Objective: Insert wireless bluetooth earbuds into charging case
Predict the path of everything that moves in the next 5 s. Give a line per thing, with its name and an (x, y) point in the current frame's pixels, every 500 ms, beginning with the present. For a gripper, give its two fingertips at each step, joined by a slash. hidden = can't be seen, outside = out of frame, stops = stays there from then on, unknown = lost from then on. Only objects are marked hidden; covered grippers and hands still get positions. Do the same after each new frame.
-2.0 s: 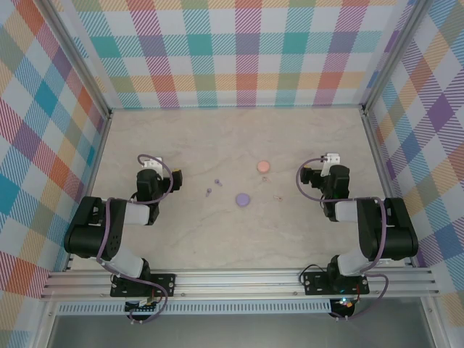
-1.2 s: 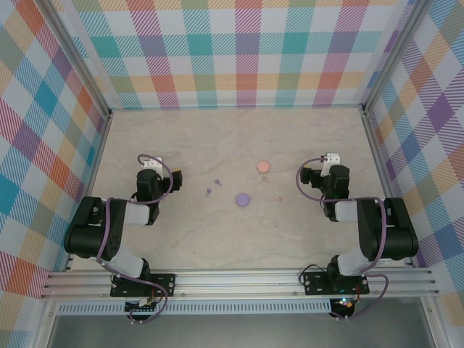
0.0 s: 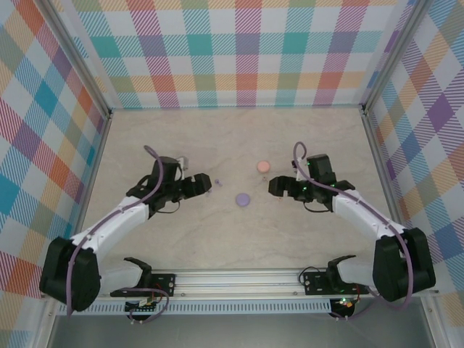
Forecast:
purple round charging case: (243, 199) (243, 199) (242, 199) (241, 199) (240, 201) (240, 201) (239, 202) (238, 206) (238, 207) (235, 205) (233, 204)
robot's left gripper: (190, 187)/(207, 183) (220, 189)/(229, 188) (230, 192)/(236, 192) (233, 197)/(239, 196) (233, 199)/(241, 199) (228, 195)/(238, 195) (232, 196)/(240, 195) (225, 203)/(235, 202) (224, 199)/(234, 198) (228, 200)/(237, 199) (226, 205)/(234, 203)
robot's right gripper: (271, 187)/(290, 190) (256, 200)/(262, 202) (251, 202)/(255, 204) (249, 198)/(252, 199) (247, 193)/(251, 195) (252, 197)/(255, 198) (249, 204)/(252, 205) (245, 199)/(248, 200) (247, 200)/(252, 201) (242, 210)/(246, 211) (241, 204)/(245, 205)

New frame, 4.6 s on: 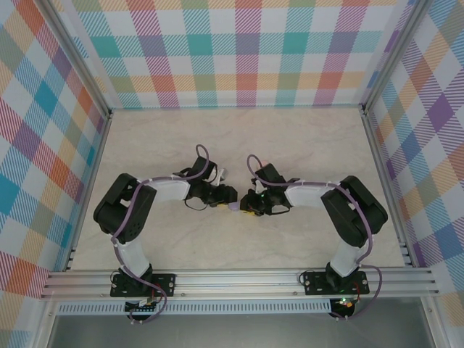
purple round charging case: (233, 204) (233, 204) (233, 203) (233, 203) (233, 203) (233, 202) (233, 198) (235, 186) (237, 173) (239, 167) (240, 171)
robot's left gripper: (228, 202)/(237, 201) (225, 203)/(234, 202) (224, 203)/(232, 202) (227, 202)/(234, 201) (228, 202)/(233, 201) (230, 202)/(235, 200) (230, 196)/(233, 195) (223, 167)/(226, 167) (231, 161)/(233, 163) (237, 166)/(238, 169) (239, 169)/(240, 172)
robot's right gripper: (242, 208)/(246, 209) (241, 204)/(246, 206) (240, 202)/(244, 204) (239, 201)/(242, 202) (239, 201)/(242, 202) (239, 201)/(243, 202) (242, 196)/(252, 199) (252, 174)/(263, 172) (250, 170)/(253, 163) (246, 170)/(247, 164) (243, 170)/(243, 167)

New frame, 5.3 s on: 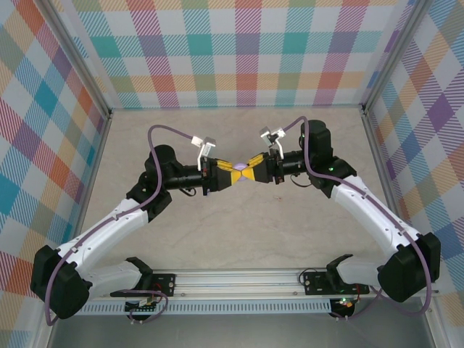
robot's right gripper: (243, 170)/(243, 168) (243, 170)/(243, 168) (243, 169)/(243, 167) (246, 170)/(249, 162) (246, 175)/(251, 166) (244, 175)/(249, 165) (248, 166)/(257, 157) (249, 165)/(258, 156) (249, 164)/(259, 156) (250, 164)/(261, 155) (258, 165)/(270, 155)

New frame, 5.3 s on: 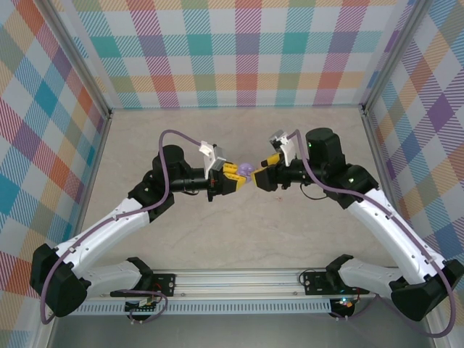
purple round charging case: (245, 173) (244, 177) (244, 173) (236, 163) (224, 153) (220, 151) (215, 150) stops
robot's left gripper: (243, 173)/(244, 178) (244, 177)/(245, 182) (244, 174)/(245, 178) (235, 163)/(237, 168) (218, 148)/(221, 151) (214, 149)/(217, 153) (211, 151)/(214, 155) (211, 153)/(213, 156) stops
robot's right gripper: (253, 173)/(264, 162) (250, 172)/(261, 163) (254, 168)/(266, 158) (265, 158)/(281, 154) (250, 176)/(263, 175) (227, 177)/(238, 176) (217, 177)/(226, 175) (216, 181)/(225, 177) (224, 178)/(230, 176) stops

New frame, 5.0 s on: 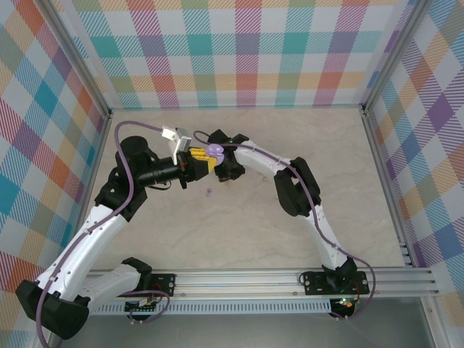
purple round charging case: (215, 154) (215, 154) (214, 152) (213, 154) (221, 158) (230, 163) (236, 167) stops
small purple earbud: (221, 182) (236, 181) (250, 178) hidden hidden hidden (244, 161) (241, 162) stops
robot's left gripper: (211, 155)/(214, 159) (211, 155)/(214, 159) (210, 154)/(213, 157) (210, 157)/(213, 158) (219, 158)/(222, 159) (228, 163)/(231, 165) (235, 167)/(237, 170) (235, 166)/(238, 170) (237, 167)/(239, 171) (237, 164)/(240, 167) (237, 164)/(240, 167)
robot's right gripper: (227, 177)/(231, 176) (239, 178)/(243, 178) (249, 176)/(253, 176) (258, 167)/(262, 167) (262, 151)/(266, 151) (256, 150)/(259, 150) (248, 154)/(251, 153) (245, 155)/(248, 154) stops

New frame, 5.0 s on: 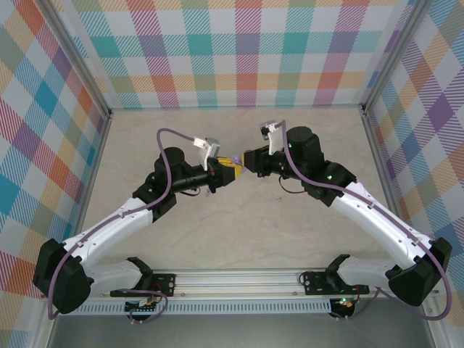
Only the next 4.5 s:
purple round charging case: (237, 165) (238, 165) (238, 165) (239, 165) (238, 164) (237, 163) (236, 162) (236, 163) (235, 165) (228, 174)
small purple earbud: (240, 161) (241, 161) (241, 161) (241, 161) (241, 161) (240, 160) hidden hidden (240, 163) (232, 173)
robot's left gripper: (237, 164)/(240, 167) (238, 164)/(240, 167) (238, 164)/(241, 167) (239, 164)/(241, 167) (239, 164)/(241, 167) (238, 163)/(240, 166) (237, 161)/(240, 164) (236, 162)/(239, 165) (234, 166)/(236, 170) (226, 175)/(228, 179)
robot's right gripper: (244, 153)/(248, 151) (245, 152)/(249, 150) (244, 151)/(248, 150) (245, 151)/(249, 150) (244, 152)/(248, 151) (243, 153)/(247, 151) (241, 155)/(248, 153) (243, 156)/(253, 153) (252, 161)/(262, 157) (253, 165)/(264, 163)

